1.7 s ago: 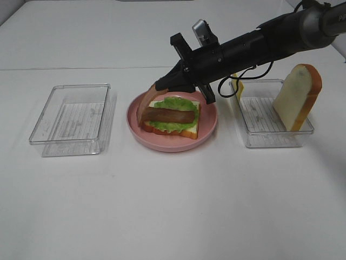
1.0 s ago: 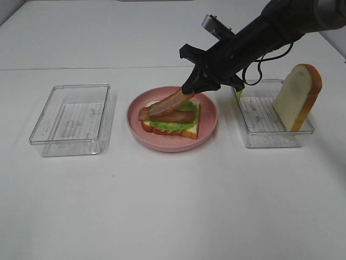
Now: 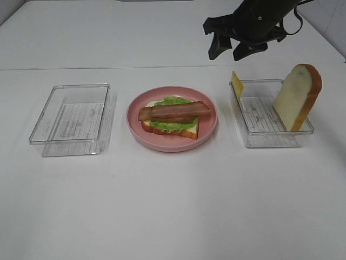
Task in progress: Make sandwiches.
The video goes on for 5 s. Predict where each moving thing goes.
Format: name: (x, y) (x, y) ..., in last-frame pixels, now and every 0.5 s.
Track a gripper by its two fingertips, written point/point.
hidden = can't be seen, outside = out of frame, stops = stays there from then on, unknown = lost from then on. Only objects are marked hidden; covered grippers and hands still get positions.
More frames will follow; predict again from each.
yellow cheese slice: (237, 88) (237, 88) (237, 88) (238, 88) (240, 85) (225, 68) (179, 64) (161, 91) (166, 98) (172, 103) (177, 109)
black robot gripper: (211, 58)/(236, 60) (219, 68)/(244, 67) (223, 81)/(247, 79) (228, 90)/(244, 88) (237, 85)/(240, 84) (223, 62)/(226, 62) (179, 56)/(181, 59) (159, 83)/(162, 87) (166, 93)/(169, 95) (174, 95)/(183, 97) (177, 88)/(202, 91)

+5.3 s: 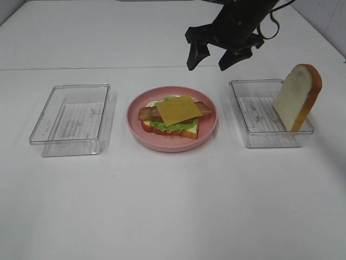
white bread slice: (297, 97) (297, 97) (297, 97) (297, 97) (297, 98) (297, 98) (291, 86) (260, 62) (212, 63) (165, 83) (164, 83)
black robot gripper: (190, 69)/(222, 70) (243, 47)/(279, 47) (288, 50)/(326, 53) (294, 65)/(330, 69) (296, 74)/(323, 76) (297, 82)/(315, 82) (293, 73)/(305, 72) (264, 48)/(274, 51) (217, 49)/(227, 55) (172, 71)/(180, 79) (173, 72)/(180, 81)

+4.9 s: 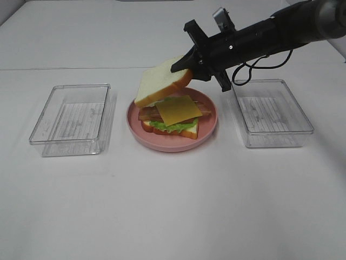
white bread slice: (163, 81) (168, 96) (170, 100) (172, 102) stops
black robot gripper: (172, 70)/(180, 79) (178, 85)/(185, 93) (184, 88)/(200, 98) (192, 91)/(217, 102) (197, 93)/(229, 106) outside outside outside outside outside outside

